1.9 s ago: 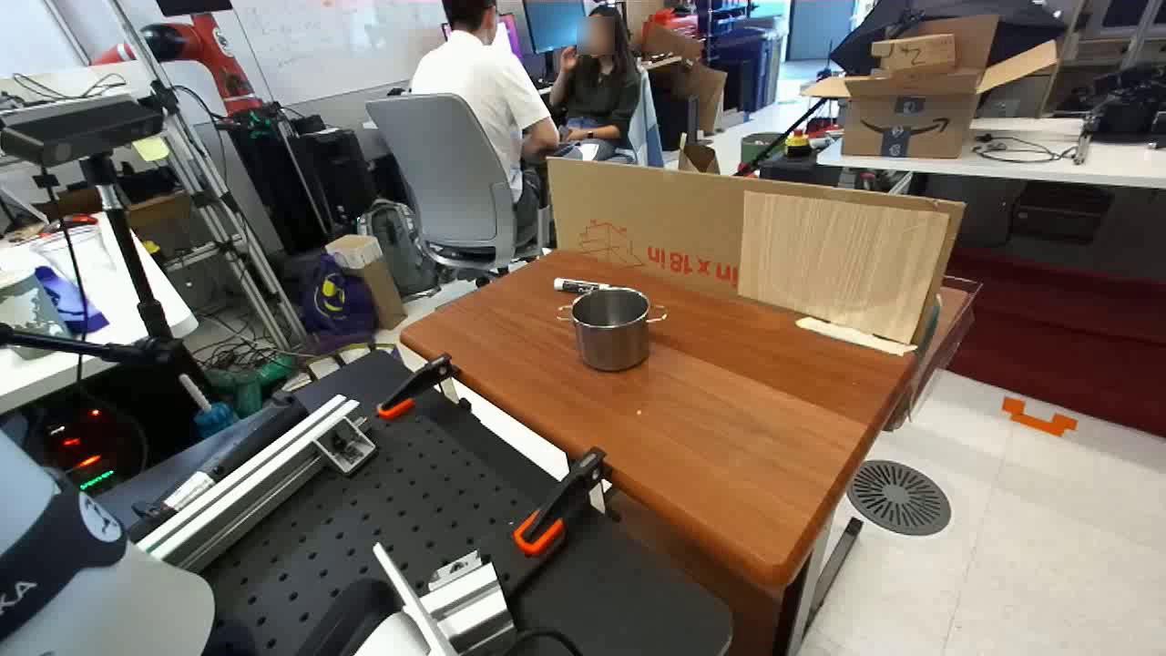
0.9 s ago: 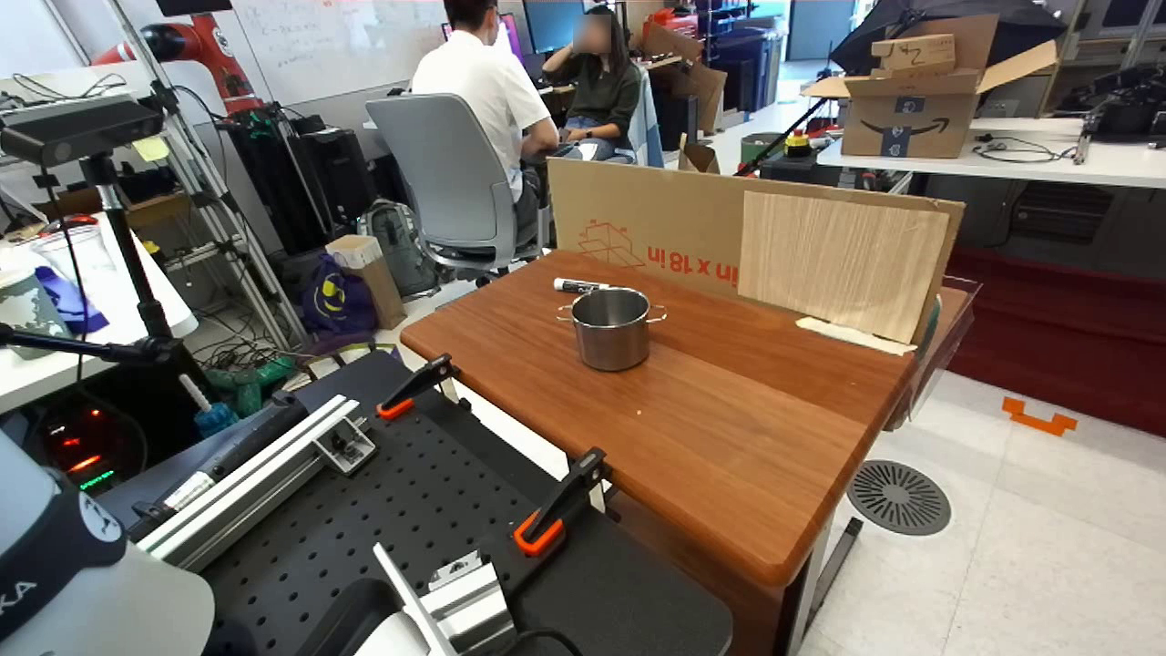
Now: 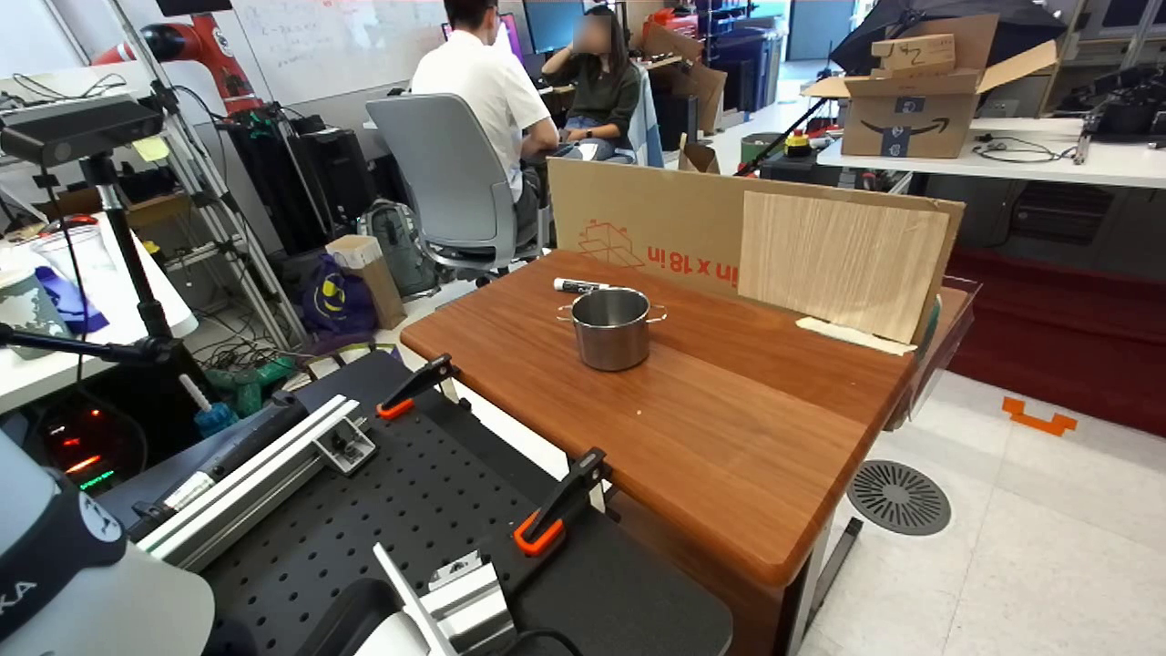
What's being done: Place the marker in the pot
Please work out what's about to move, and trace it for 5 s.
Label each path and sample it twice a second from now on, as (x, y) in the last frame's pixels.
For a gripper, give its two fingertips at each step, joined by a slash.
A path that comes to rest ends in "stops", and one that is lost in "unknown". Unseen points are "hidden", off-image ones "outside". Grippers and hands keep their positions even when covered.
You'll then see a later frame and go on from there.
gripper: outside outside/(336, 16) (447, 76)/(429, 68) (518, 134)/(515, 108) (569, 185)/(575, 151) (595, 230)/(608, 196) (604, 268)/(620, 235) (603, 293)/(620, 262) (610, 301)/(621, 281) (615, 295)/(619, 288) (611, 279)/(615, 273)

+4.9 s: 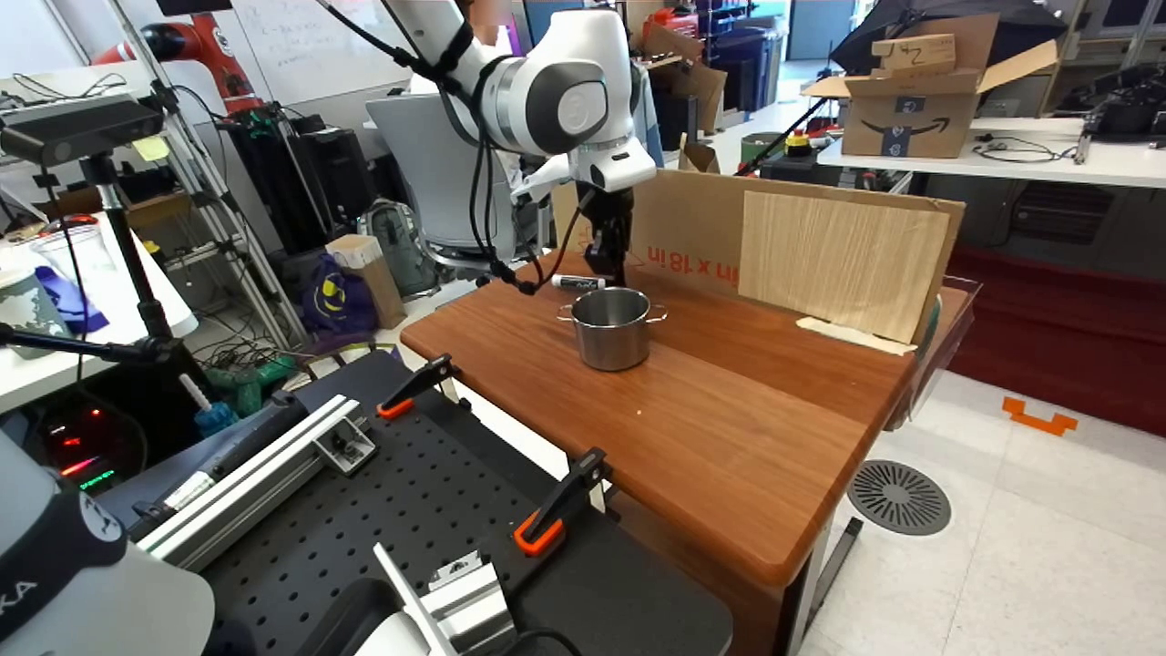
black and white marker: (590, 282) (590, 223) (598, 216) (613, 227) (616, 251) (616, 277) (619, 297) (618, 304) (624, 307) (617, 308) (626, 309)
gripper: (614, 289)/(617, 283) (613, 227)/(616, 220) (636, 204)/(636, 198) (653, 203)/(651, 199) (661, 217)/(658, 212) (655, 242)/(652, 237) (655, 269)/(652, 264) (657, 282)/(648, 268) (656, 279)/(642, 256) (640, 273)/(628, 252) (588, 260)/(578, 239)

